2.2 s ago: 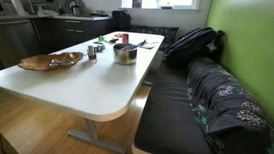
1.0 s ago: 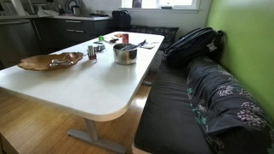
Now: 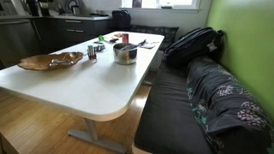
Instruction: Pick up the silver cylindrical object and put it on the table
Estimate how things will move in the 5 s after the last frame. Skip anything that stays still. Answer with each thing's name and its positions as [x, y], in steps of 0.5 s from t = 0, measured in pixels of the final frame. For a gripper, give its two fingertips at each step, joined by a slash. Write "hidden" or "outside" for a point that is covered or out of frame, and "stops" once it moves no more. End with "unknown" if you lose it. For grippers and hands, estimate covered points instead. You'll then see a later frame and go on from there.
silver metal cylinder: [91, 51] [91, 51] [91, 51] [91, 51] [91, 51] [91, 51] [91, 51] [91, 51] [91, 51] [91, 51] [94, 43]
gripper: [47, 17]/[37, 17] [48, 33]/[40, 33] [76, 31]/[68, 30] [88, 38]/[82, 34] [84, 41]/[77, 36] [89, 46]/[84, 43] [90, 47]/[85, 44] [91, 49]/[86, 45] [94, 52]/[90, 49] [94, 53]/[92, 52] [96, 42]/[94, 41]

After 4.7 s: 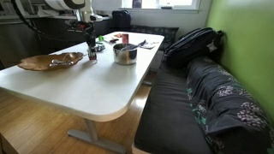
silver metal cylinder: [91, 51] [95, 39] [96, 48] [111, 49] [124, 48] [131, 53] [136, 60] [140, 61] stops
gripper: [94, 52]/[92, 51] [97, 38]/[96, 37] [100, 52]/[100, 50] [109, 49]/[110, 47] [129, 50]/[130, 48] [130, 50]/[131, 48] [137, 61]/[138, 59] [141, 62]/[143, 60] [143, 63]/[144, 61] [142, 63]/[144, 61] [142, 61]/[145, 56]

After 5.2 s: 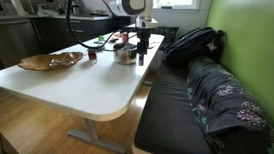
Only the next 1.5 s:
gripper: [142, 61]/[146, 56] [140, 61]/[144, 56] [139, 60]/[143, 56] [138, 45]/[141, 40]

